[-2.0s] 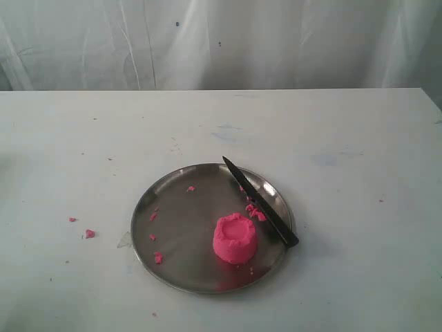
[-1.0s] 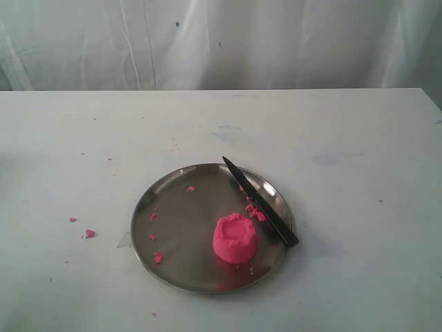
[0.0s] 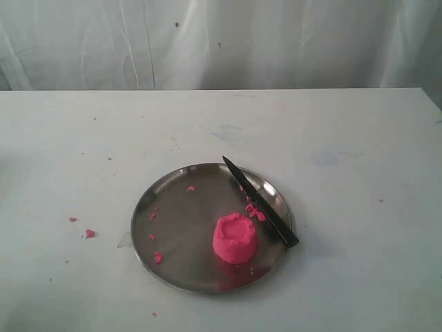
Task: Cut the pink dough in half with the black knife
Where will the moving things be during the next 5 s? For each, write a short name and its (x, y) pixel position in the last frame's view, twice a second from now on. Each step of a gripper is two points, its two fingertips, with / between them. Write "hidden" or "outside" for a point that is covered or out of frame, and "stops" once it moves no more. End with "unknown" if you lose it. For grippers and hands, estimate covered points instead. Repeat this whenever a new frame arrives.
black knife: (262, 204) (262, 204) (262, 204) (262, 204) (262, 204) (262, 204) (262, 204) (257, 204) (251, 203) (268, 222) (277, 235)
robot's right gripper: outside outside outside outside (355, 225)/(356, 224) (315, 184)/(315, 183) (285, 202)/(292, 200) (264, 231)/(285, 221) (262, 229)/(275, 223) (286, 233)/(299, 226) (284, 261)/(309, 249)

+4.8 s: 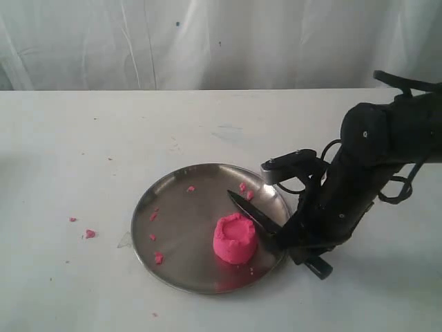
black knife: (278, 233) (276, 237) (276, 237) (276, 237) (276, 237) (276, 236) (276, 235) (275, 235) (270, 231) (268, 205) (267, 174)
robot's right gripper: (292, 259)/(306, 252) (278, 236)/(304, 224) (332, 230)/(363, 227) (290, 215)/(314, 213) (281, 243)/(306, 242) (283, 249)/(309, 247) (284, 268)/(310, 267) (289, 273)/(305, 272) (288, 266)/(298, 266) (299, 212)/(309, 210) (313, 184)/(324, 180)

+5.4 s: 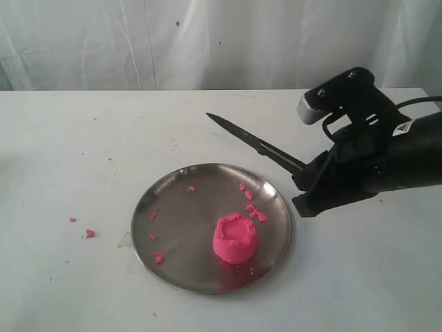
black knife: (267, 149) (262, 148) (261, 145) (272, 140) (282, 141) (282, 144) (273, 161) (254, 197) (253, 201) (254, 199) (254, 197)
round metal plate: (212, 228) (212, 228) (212, 228) (212, 228) (212, 228) (208, 223) (202, 214) stops
pink dough: (235, 239) (235, 239) (235, 239) (235, 239) (235, 239) (230, 226) (222, 207) stops
robot's left gripper: outside outside outside (189, 258)/(190, 262) (235, 274)/(235, 277) (230, 245)/(231, 247) (154, 194)/(156, 196) (175, 156)/(177, 158) (182, 173)/(184, 174) stops
robot's right gripper: (296, 181)/(307, 173) (294, 180)/(305, 172) (290, 189)/(300, 181) (309, 188)/(320, 181) (304, 179)/(316, 174) (304, 179)/(316, 174) (304, 197)/(316, 191) (286, 222)/(294, 212) (285, 232)/(292, 222) (284, 230)/(292, 222) (281, 228)/(290, 220)

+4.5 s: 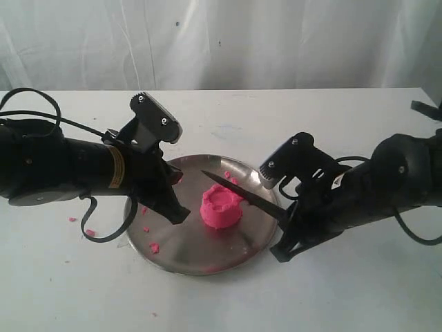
black knife: (254, 199) (254, 197) (245, 203) (239, 208) (240, 211) (240, 213) stops
robot's left gripper: (179, 174)/(181, 175) (179, 174)/(181, 175) (179, 174)/(181, 175) (185, 173)/(187, 174) (212, 170)/(213, 172) (199, 181)/(201, 183) (200, 182)/(202, 183) (201, 186)/(203, 187) (201, 187)/(203, 188) (202, 187)/(203, 188) (199, 191)/(201, 192)
robot's right gripper: (284, 230)/(292, 222) (281, 228)/(290, 220) (268, 235)/(277, 226) (270, 242)/(279, 233) (271, 248)/(280, 239) (272, 254)/(280, 245) (272, 257)/(281, 247) (272, 257)/(281, 247) (272, 257)/(281, 248) (272, 257)/(281, 248) (270, 252)/(279, 243)

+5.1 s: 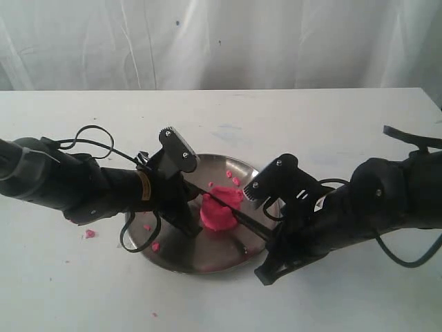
robot's left gripper: (199, 191)/(200, 192) (199, 191)/(200, 193) (200, 182)/(202, 183) (205, 191)/(207, 193) (205, 194)/(206, 195) (204, 196)/(205, 198) (182, 179)/(183, 181) (114, 239)/(116, 240) (173, 172)/(175, 173) (202, 169)/(203, 171) (207, 186)/(209, 187)

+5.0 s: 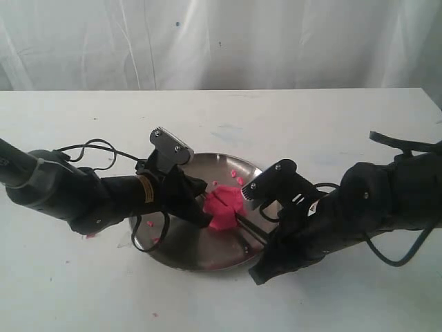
black knife: (240, 220) (241, 219) (241, 220) (242, 221) (242, 222) (242, 223) (242, 223) (242, 223) (241, 227) (241, 233) (241, 237)
robot's left gripper: (207, 186)/(209, 187) (207, 192)/(208, 193) (207, 192)/(209, 193) (213, 185)/(214, 186) (213, 186)/(215, 187) (213, 182)/(214, 183) (197, 101)/(199, 103) (61, 239)/(63, 240) (92, 299)/(95, 300) (101, 296)/(104, 297) (127, 238)/(129, 239)
robot's right gripper: (269, 257)/(278, 249) (269, 257)/(278, 249) (269, 258)/(278, 251) (269, 260)/(279, 253) (269, 261)/(279, 254) (270, 265)/(279, 257) (270, 265)/(279, 258) (270, 265)/(279, 258) (271, 267)/(280, 259) (280, 295)/(288, 286) (274, 286)/(283, 278)

